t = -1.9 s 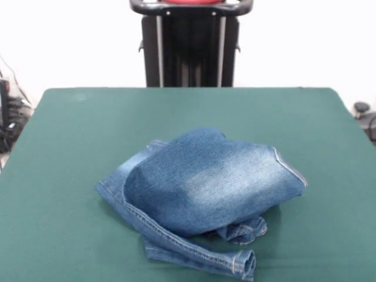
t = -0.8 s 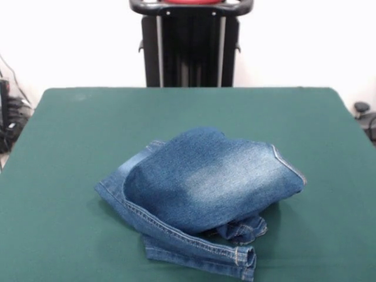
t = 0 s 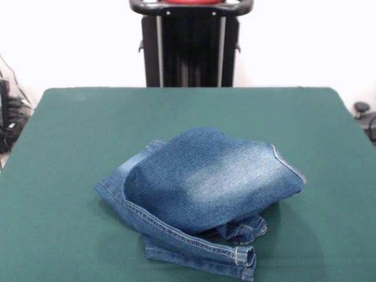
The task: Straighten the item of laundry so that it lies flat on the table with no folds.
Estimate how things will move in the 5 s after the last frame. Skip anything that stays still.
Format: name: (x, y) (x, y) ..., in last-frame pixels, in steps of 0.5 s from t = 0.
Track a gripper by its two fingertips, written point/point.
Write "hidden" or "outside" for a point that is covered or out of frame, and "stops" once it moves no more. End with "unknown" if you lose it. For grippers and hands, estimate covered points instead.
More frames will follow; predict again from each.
gripper: outside outside outside (269, 1)/outside (264, 15)/(229, 7) (260, 23)/(226, 16) (214, 81)/(179, 73) (180, 118)/(148, 109) (195, 131)/(163, 123) (202, 154)/(169, 148) (199, 192)/(168, 186)

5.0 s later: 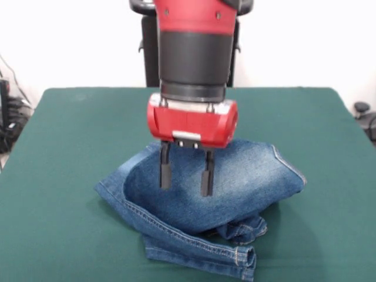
blue jeans: (203, 194) (203, 195) (204, 198) (204, 197) (202, 196) (203, 196) (209, 193) (231, 180) (255, 159) (256, 153) (256, 154)
gripper: (200, 197)/(170, 191) (208, 210)/(181, 205) (207, 217)/(180, 212) (212, 206)/(187, 201) (204, 195)/(204, 195) (205, 194)/(205, 194) (211, 191)/(211, 191) (239, 163)/(239, 163) (273, 125)/(273, 125) (280, 114)/(280, 114) (287, 96)/(287, 96)

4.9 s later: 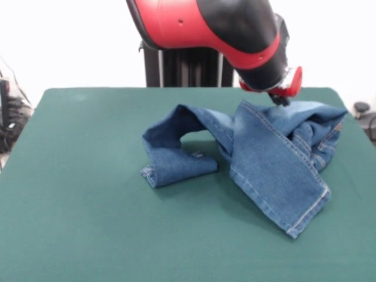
gripper: (284, 104)/(284, 104) (299, 66)/(299, 66) (303, 56)/(303, 56) (294, 58)/(294, 58) (277, 75)/(277, 75) (265, 142)/(265, 142) (241, 188)/(241, 188) (234, 211)/(234, 211) (242, 209)/(242, 209) (263, 166)/(263, 166) (274, 116)/(274, 116)

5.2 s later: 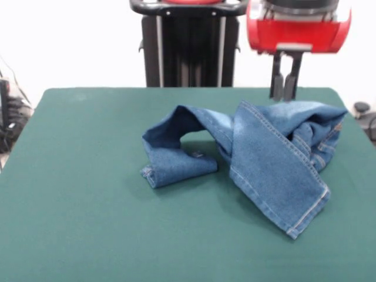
gripper: (284, 97)/(284, 97) (291, 61)/(291, 61) (287, 63)/(287, 63) (278, 87)/(278, 87) (270, 117)/(270, 117) (262, 138)/(262, 138) (259, 165)/(259, 165) (257, 177)/(257, 177) (253, 198)/(253, 198) (283, 185)/(283, 185) (255, 182)/(255, 182)

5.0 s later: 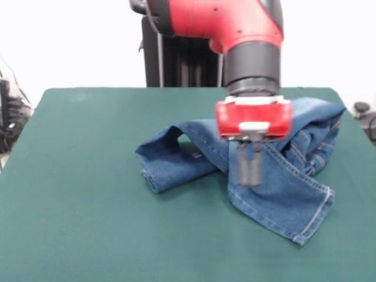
gripper: (240, 186)/(240, 186) (219, 159)/(219, 159) (253, 143)/(253, 143) (288, 127)/(288, 127) (300, 120)/(300, 120) (317, 123)/(317, 123) (323, 139)/(302, 139) (316, 144)/(292, 144) (315, 146)/(291, 146) (307, 155)/(282, 155) (289, 167)/(264, 166)

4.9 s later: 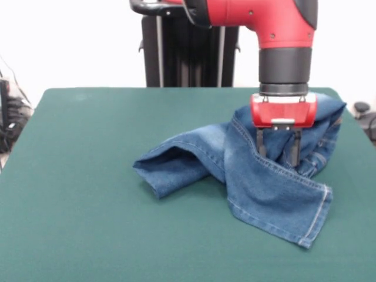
blue jeans: (254, 163) (254, 163) (251, 163) (239, 173) (236, 175) (236, 175) (236, 175) (236, 175) (236, 175) (236, 175) (236, 169)
gripper: (291, 164)/(266, 163) (288, 170)/(263, 169) (273, 184)/(247, 184) (261, 163)/(228, 162) (252, 125)/(213, 123) (232, 138)/(196, 135) (203, 169)/(176, 166) (223, 180)/(196, 178) (235, 201)/(209, 200) (259, 204)/(235, 204) (262, 192)/(239, 192)

